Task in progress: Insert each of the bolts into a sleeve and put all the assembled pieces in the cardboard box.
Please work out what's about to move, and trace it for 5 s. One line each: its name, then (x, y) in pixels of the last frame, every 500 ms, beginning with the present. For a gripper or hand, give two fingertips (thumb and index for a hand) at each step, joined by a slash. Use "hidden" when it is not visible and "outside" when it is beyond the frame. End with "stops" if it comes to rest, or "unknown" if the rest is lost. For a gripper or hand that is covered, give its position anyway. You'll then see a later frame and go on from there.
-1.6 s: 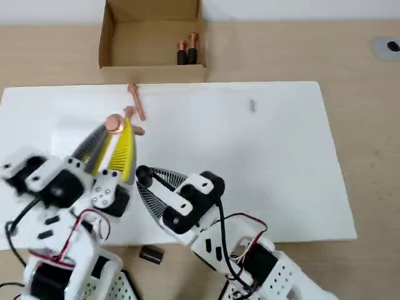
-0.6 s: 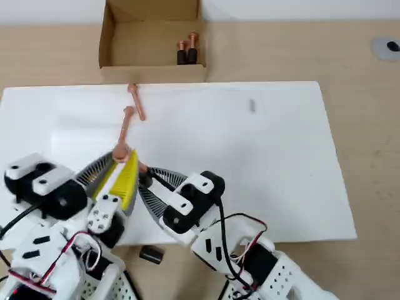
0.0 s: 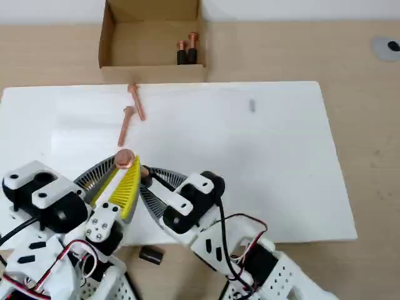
copper bolt: (134, 165) (136, 165) (139, 164) (150, 159) (174, 149) (201, 110) hidden hidden hidden hidden hidden
black sleeve: (145, 176) (145, 176) (145, 177) (154, 171) (175, 156) (201, 117) hidden hidden hidden (172, 55) (172, 56)
left gripper: (118, 156)/(138, 156) (118, 153)/(140, 157) (119, 151)/(142, 158) (113, 150)/(138, 158) (96, 150)/(124, 154) (74, 137)/(102, 137) (58, 131)/(83, 128) (58, 133)/(82, 131) (69, 130)/(93, 128) (73, 129)/(99, 127) (74, 141)/(97, 139)
right gripper: (139, 181)/(151, 167) (139, 182)/(151, 168) (139, 182)/(151, 168) (147, 175)/(160, 162) (168, 156)/(182, 146) (193, 115)/(208, 109) (189, 62)/(204, 57) (177, 48)/(190, 44) (174, 55)/(186, 51) (172, 58)/(188, 51) (188, 53)/(207, 48)

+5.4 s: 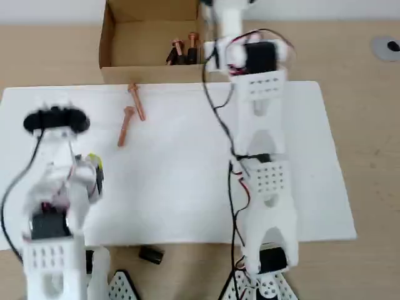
left gripper: (75, 156)/(93, 154) (84, 168)/(97, 167) (87, 173)/(99, 172) stops
right gripper: (211, 46)/(229, 44) (234, 74)/(253, 73) (246, 125)/(264, 124) (247, 151)/(265, 149) stops
hand on the right: outside outside outside outside outside outside (338, 266)/(354, 224) outside (249, 164)/(239, 151) (207, 206)/(183, 215) (175, 235)/(157, 235)

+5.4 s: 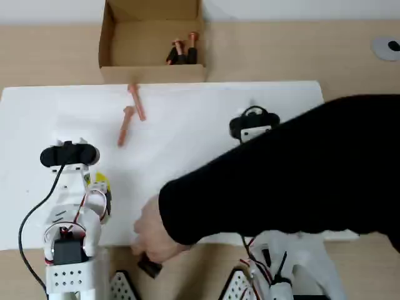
black sleeve: (149, 266) (140, 282) hidden hidden hidden (210, 129) (212, 127) stops
left gripper: (87, 173)/(99, 172) (87, 173)/(99, 172) (87, 173)/(99, 172) (87, 173)/(99, 172) (87, 173)/(99, 172) (87, 173)/(99, 172) (87, 173)/(99, 172) (88, 173)/(100, 172) (90, 172)/(102, 171) (93, 171)/(104, 170) (92, 165)/(104, 163)
right gripper: (246, 154)/(264, 152) (246, 154)/(264, 152) (246, 154)/(264, 152) (246, 154)/(264, 152) (246, 154)/(264, 152) (246, 154)/(264, 152) (246, 154)/(264, 152) (249, 152)/(267, 148) (257, 149)/(274, 139) (264, 146)/(281, 131) (266, 136)/(282, 117)
hand on the right: (150, 257)/(136, 251) (151, 281)/(122, 264) (148, 283)/(128, 264) outside outside outside outside outside outside outside outside

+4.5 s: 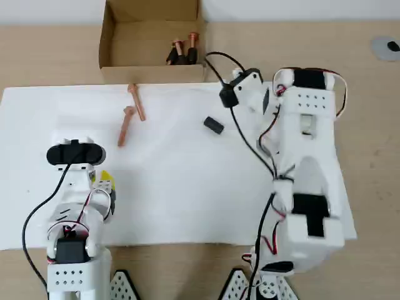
left gripper: (93, 171)/(104, 170) (92, 165)/(104, 163) (90, 149)/(106, 145) (91, 141)/(109, 133) (91, 141)/(109, 133) (91, 141)/(109, 133) (91, 140)/(108, 131) (77, 140)/(95, 132) (55, 142)/(72, 134) (55, 145)/(73, 137) (56, 148)/(73, 139)
right gripper: (264, 146)/(281, 131) (266, 136)/(282, 117) (267, 133)/(280, 113) (266, 129)/(279, 111) (268, 125)/(279, 110) (275, 111)/(287, 95) (272, 101)/(286, 84) (245, 110)/(260, 94) (208, 130)/(223, 114) (210, 131)/(223, 116) (211, 132)/(223, 118)

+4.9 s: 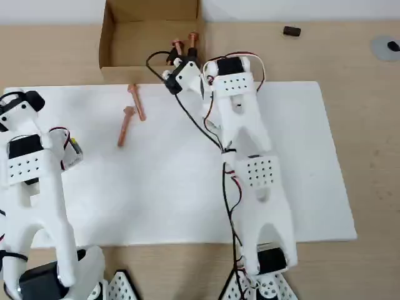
copper bolt: (126, 126) (126, 126) (126, 126) (126, 126) (126, 126) (128, 127) (125, 127) (111, 110) (101, 86) (97, 124) (99, 127)
copper bolt: (137, 102) (137, 102) (137, 102) (137, 102) (137, 102) (138, 102) (142, 100) (147, 99) stops
black sleeve: hidden hidden hidden hidden hidden hidden hidden hidden hidden (166, 174) (144, 170)
black sleeve: (292, 31) (291, 39) hidden hidden hidden hidden hidden hidden (288, 79) stops
left gripper: (56, 148)/(73, 139) (56, 148)/(73, 139) (100, 129)/(121, 129) (111, 111)/(132, 113) (123, 109)/(143, 111) (126, 108)/(145, 110) (123, 110)/(136, 111) (106, 102)/(118, 102) (95, 85)/(111, 85) (82, 118)/(98, 114) (80, 121)/(97, 115)
right gripper: (211, 133)/(223, 118) (212, 129)/(221, 118) (238, 90)/(249, 82) (257, 88)/(271, 81) (264, 91)/(279, 85) (264, 91)/(279, 85) (265, 90)/(279, 84) (254, 117)/(268, 108) (221, 172)/(233, 159) (170, 178)/(183, 166) (137, 175)/(149, 161)

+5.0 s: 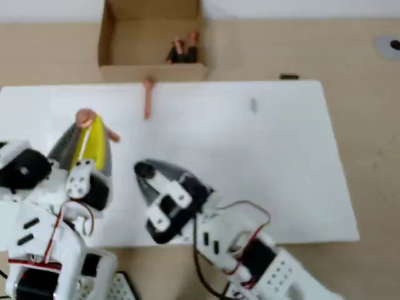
copper bolt: (99, 127) (128, 147) (129, 155) (126, 153) (134, 153) (136, 150) (138, 147) (138, 146) (140, 139) (139, 148) (145, 148)
left gripper: (80, 121)/(97, 115) (107, 139)/(127, 135) (111, 145)/(131, 144) (109, 143)/(129, 144) (118, 141)/(138, 144) (122, 138)/(141, 142) (126, 135)/(144, 139) (126, 134)/(144, 138) (129, 127)/(146, 130) (126, 140)/(143, 144) (134, 156)/(152, 163)
right gripper: (137, 175)/(149, 161) (137, 171)/(148, 155) (137, 169)/(148, 154) (136, 171)/(147, 155) (138, 171)/(148, 155) (139, 171)/(149, 155) (139, 172)/(149, 156) (139, 172)/(149, 156) (140, 172)/(151, 156) (139, 172)/(150, 156) (139, 166)/(152, 151)

